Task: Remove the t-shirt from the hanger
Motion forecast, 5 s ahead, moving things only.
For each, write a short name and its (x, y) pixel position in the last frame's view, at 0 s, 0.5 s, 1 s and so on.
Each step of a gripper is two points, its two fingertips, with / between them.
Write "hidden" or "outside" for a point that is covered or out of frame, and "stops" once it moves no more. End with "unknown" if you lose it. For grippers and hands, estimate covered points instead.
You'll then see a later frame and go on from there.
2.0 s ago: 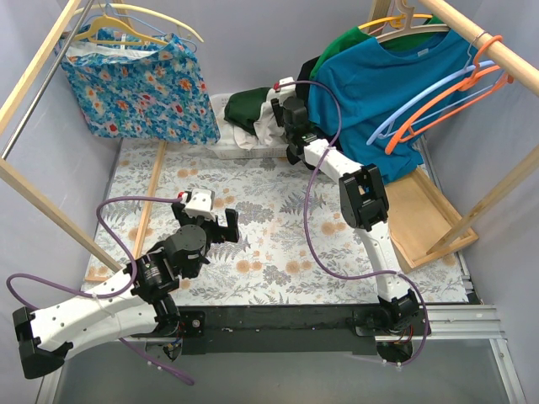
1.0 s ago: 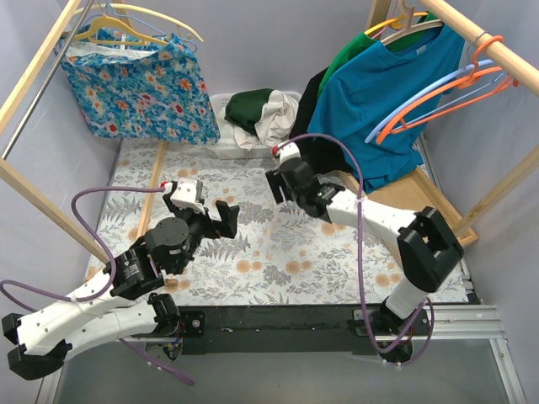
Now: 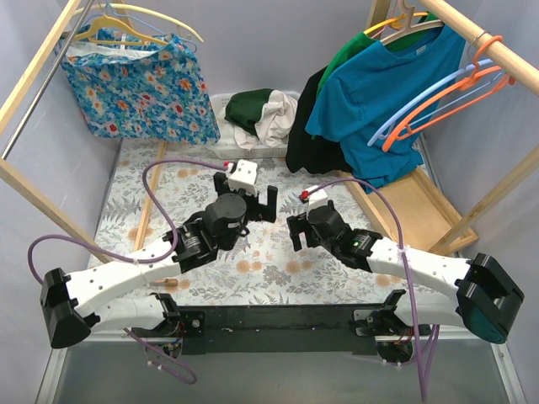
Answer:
teal t-shirt: (384, 101) (384, 101) (384, 101) (384, 101) (384, 101) (384, 101) (385, 101) (386, 101) (390, 102) (394, 106) (391, 106)
robot's left gripper: (241, 184)/(275, 193) (269, 147)/(302, 160) (293, 98)/(317, 118) (323, 80)/(333, 97) (334, 74)/(342, 92) (334, 60)/(344, 81) (335, 74)/(343, 91) (333, 83)/(343, 100) (348, 88)/(355, 102) (361, 90)/(371, 106) (359, 76)/(367, 86)
robot's right gripper: (291, 234)/(316, 223) (297, 240)/(319, 231) (294, 242)/(314, 233) (289, 250)/(308, 240) (288, 256)/(305, 246) stops

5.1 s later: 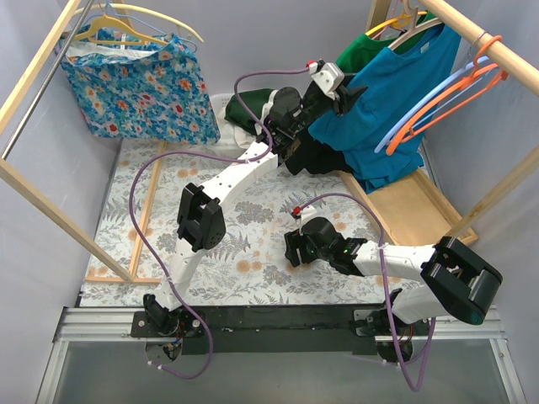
teal t-shirt: (391, 106) (391, 106) (392, 107) (395, 110) (385, 106) (345, 113) (297, 148) (256, 200) (244, 231) (242, 240) (240, 248)
beige hanger: (413, 42) (413, 42) (414, 44) (423, 48) (413, 40) (367, 43) (314, 85) (278, 152) (268, 197) (268, 215) (265, 230)
robot's left gripper: (359, 76)/(367, 85) (358, 83)/(360, 85) (358, 87)/(360, 89) (370, 86)/(373, 88) (356, 70)/(358, 72) (321, 93)/(324, 95) (181, 111)/(185, 114) (220, 173)/(222, 175) (220, 218)/(222, 221) (216, 246)/(218, 249) (214, 246)/(215, 249)
robot's right gripper: (286, 254)/(302, 246) (286, 253)/(302, 245) (286, 253)/(301, 245) (285, 252)/(300, 245) (287, 253)/(302, 246) (293, 253)/(310, 245) (297, 249)/(316, 239) (306, 237)/(325, 221) (298, 222)/(314, 197) (285, 231)/(295, 200) (278, 225)/(278, 225)

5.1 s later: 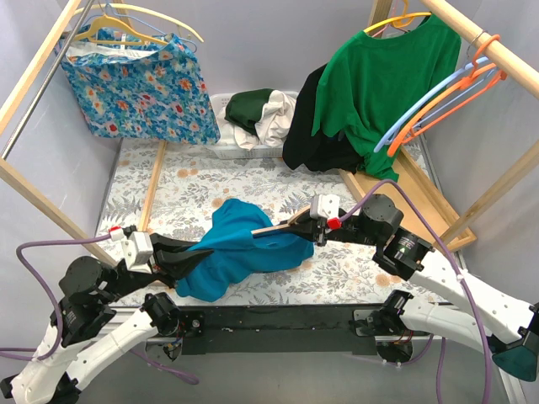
teal t-shirt: (240, 250) (246, 245) (248, 242) (242, 231) (248, 231) (258, 235) (265, 242) (266, 245) (266, 247) stops
beige hanger: (264, 233) (268, 231) (273, 226) (280, 220) (287, 220) (294, 222) (293, 217) (289, 237) (286, 257) (281, 257) (274, 245)
robot's left gripper: (214, 245)/(215, 248) (199, 215)/(221, 230) (195, 218)/(201, 221) (199, 194)/(200, 194) (165, 159)/(167, 159) (179, 167)/(181, 167) (182, 195)/(209, 198) (187, 204)/(214, 220) (228, 238)/(239, 264) (239, 248)/(245, 264) (244, 260)/(244, 263)
robot's right gripper: (278, 225)/(278, 225) (289, 229)/(289, 229) (299, 225)/(299, 225) (303, 222)/(303, 222) (308, 226)/(308, 226) (323, 234)/(323, 234) (316, 220)/(316, 220) (300, 248)/(300, 248) (300, 262)/(300, 262) (305, 262)/(305, 262) (306, 259)/(306, 259)

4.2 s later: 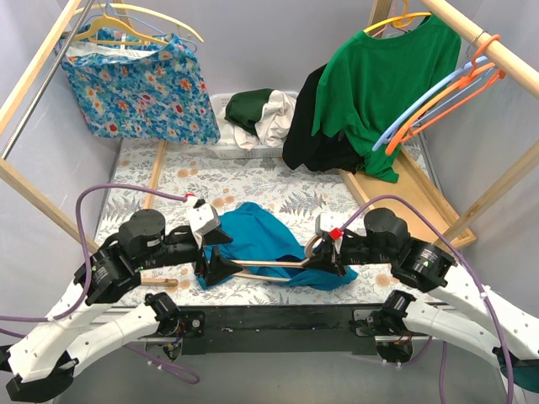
beige hanger: (285, 264) (278, 252) (272, 241) (262, 222) (261, 169) (336, 129) (393, 91) (439, 62) (440, 62) (439, 60) (442, 52)
robot's left gripper: (234, 241)/(244, 266) (242, 254)/(244, 261) (241, 257)/(242, 259) (217, 231)/(219, 234) (216, 192)/(218, 194) (298, 145)/(300, 147) (347, 107)/(349, 110) (385, 94)/(387, 96) (386, 89)/(388, 92) (380, 106)/(382, 108) (386, 94)/(388, 96)
robot's right gripper: (302, 262)/(302, 262) (306, 262)/(306, 262) (305, 256)/(306, 248) (307, 243)/(319, 225) (308, 245)/(321, 231) (302, 269)/(311, 258) (300, 268)/(310, 258) stops

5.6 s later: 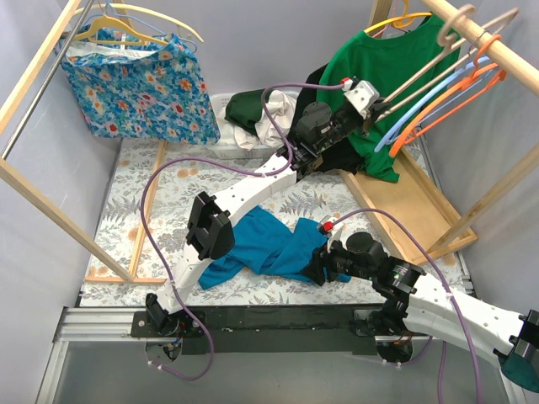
teal t-shirt: (268, 247) (268, 247) (268, 247) (268, 247) (268, 247) (250, 243) (234, 229) (243, 189) (246, 137) (251, 97) (259, 111)
beige hanger: (445, 59) (447, 64) (447, 72) (442, 77) (438, 80) stops
robot's left gripper: (389, 101)/(390, 103) (391, 103)/(392, 105) (385, 95)/(400, 114) (355, 92)/(381, 119) (247, 113)/(286, 128) (213, 161)/(248, 167) (195, 174)/(229, 179) (191, 178)/(226, 183) (187, 184)/(221, 187) (191, 187)/(226, 190) (194, 186)/(229, 189)
robot's right gripper: (300, 271)/(308, 261) (300, 271)/(308, 262) (300, 271)/(308, 262) (300, 273)/(315, 261) (286, 261)/(305, 247) (249, 254)/(265, 240) (236, 221)/(244, 213) (259, 189)/(259, 189) (250, 105)/(250, 105) (267, 56)/(267, 56) (281, 98)/(281, 98)

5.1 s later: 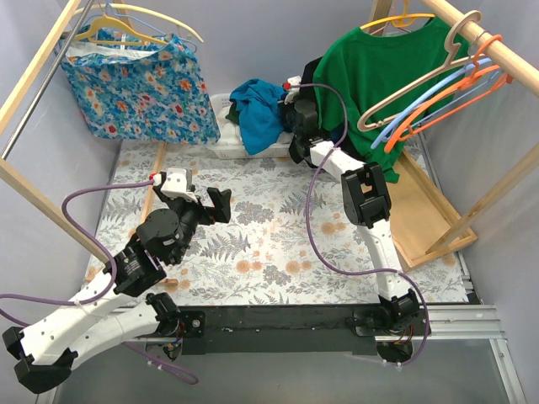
robot's left gripper: (194, 186)/(230, 189) (196, 187)/(230, 191) (199, 187)/(233, 192) (220, 166)/(254, 176) (233, 172)/(266, 183) (227, 186)/(258, 196) (226, 191)/(256, 201) (223, 192)/(254, 201) (224, 193)/(255, 202) (227, 195)/(258, 204) (228, 197)/(259, 206)
robot's right gripper: (281, 102)/(281, 102) (281, 113)/(282, 113) (272, 109)/(290, 108) (271, 174)/(288, 169) (286, 166)/(304, 160) (289, 88)/(314, 88) (290, 71)/(309, 74) (296, 65)/(314, 70) (330, 61)/(343, 66) (356, 54)/(363, 58) (364, 62)/(368, 64)

